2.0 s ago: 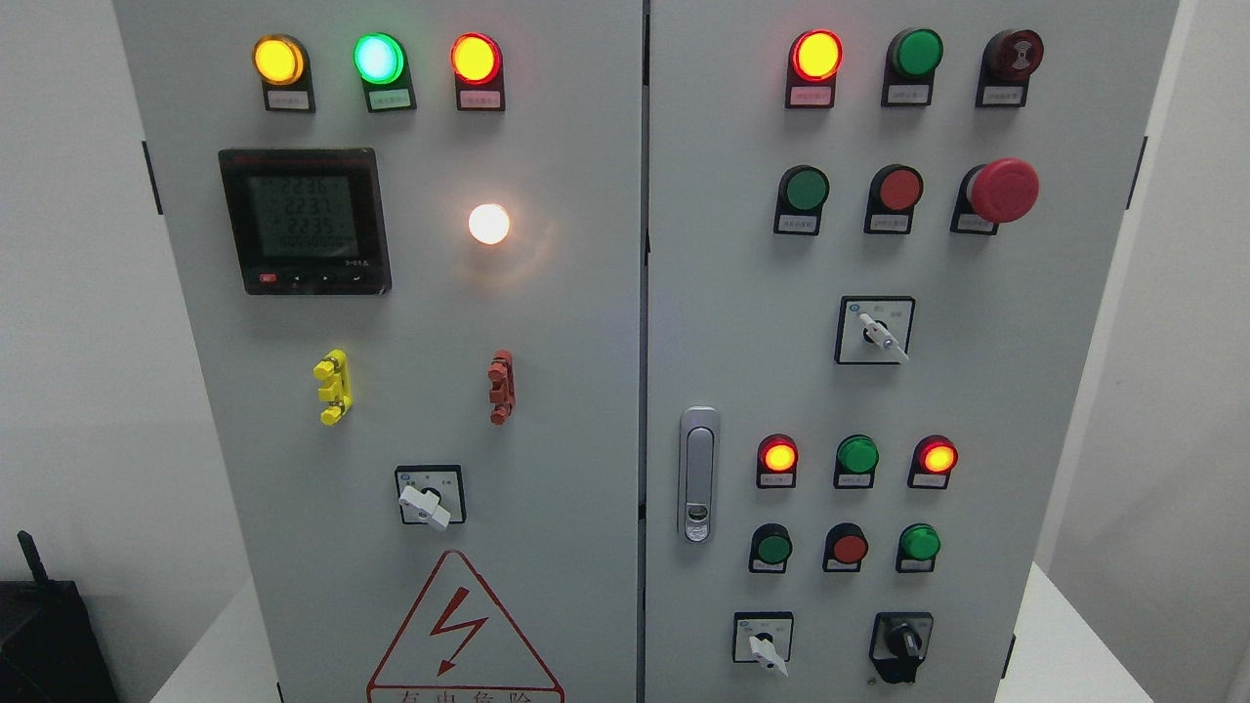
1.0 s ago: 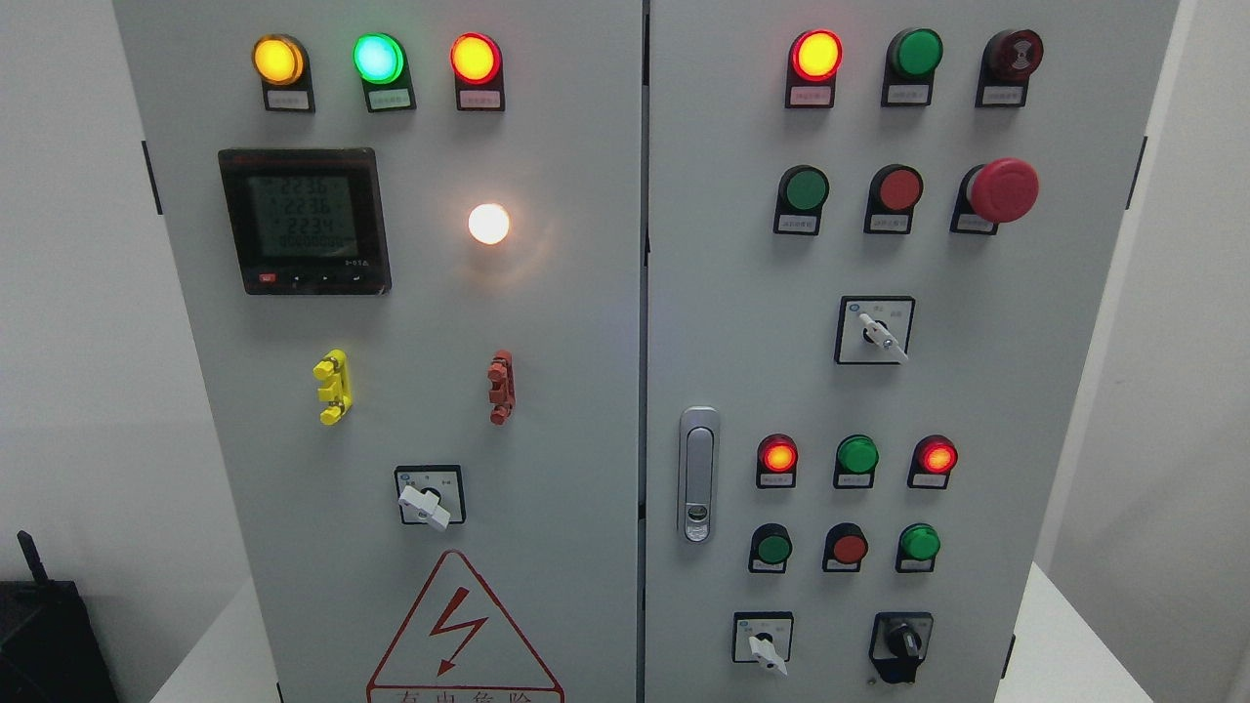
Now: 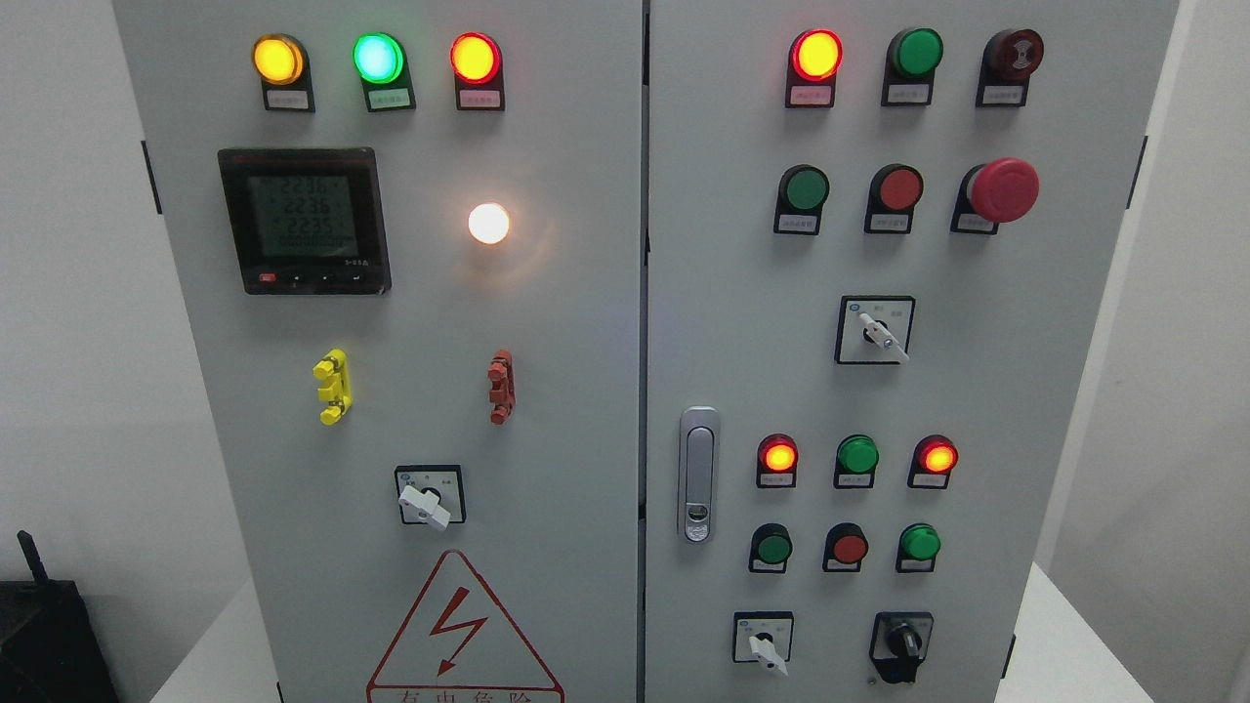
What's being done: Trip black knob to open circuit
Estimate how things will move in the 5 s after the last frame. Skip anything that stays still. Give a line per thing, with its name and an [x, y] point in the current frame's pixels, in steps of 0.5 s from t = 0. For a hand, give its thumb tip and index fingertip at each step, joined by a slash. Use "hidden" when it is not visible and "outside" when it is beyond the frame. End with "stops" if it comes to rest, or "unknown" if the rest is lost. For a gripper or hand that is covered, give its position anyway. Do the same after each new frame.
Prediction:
robot hand: outside outside outside outside outside outside [948, 701]/[952, 688] [944, 701]/[947, 678] [938, 701]/[940, 671] [928, 701]/[929, 669] [920, 701]/[921, 668]

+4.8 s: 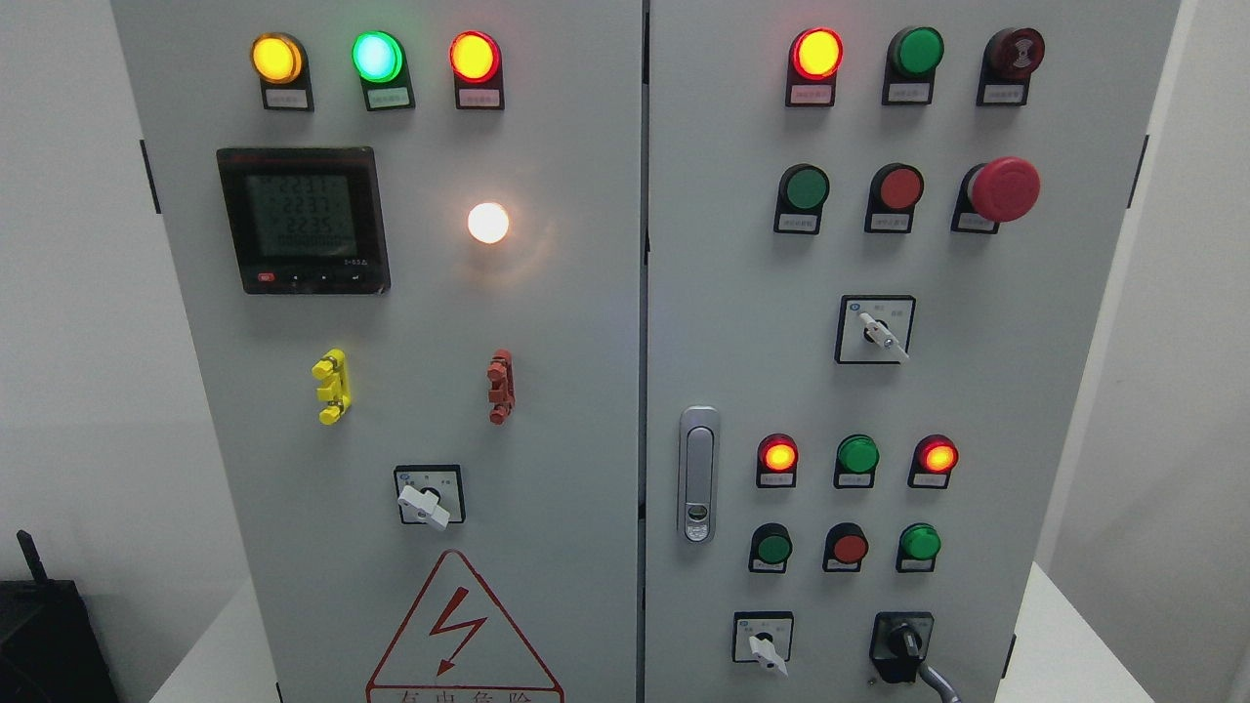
robot hand: [922, 701]/[922, 668] [917, 701]/[920, 669] [912, 701]/[916, 670] [906, 701]/[909, 671] [897, 701]/[901, 673] [893, 701]/[896, 674] [893, 701]/[897, 673] [895, 701]/[899, 673] [896, 701]/[900, 672] [902, 701]/[906, 672] [909, 701]/[913, 673]

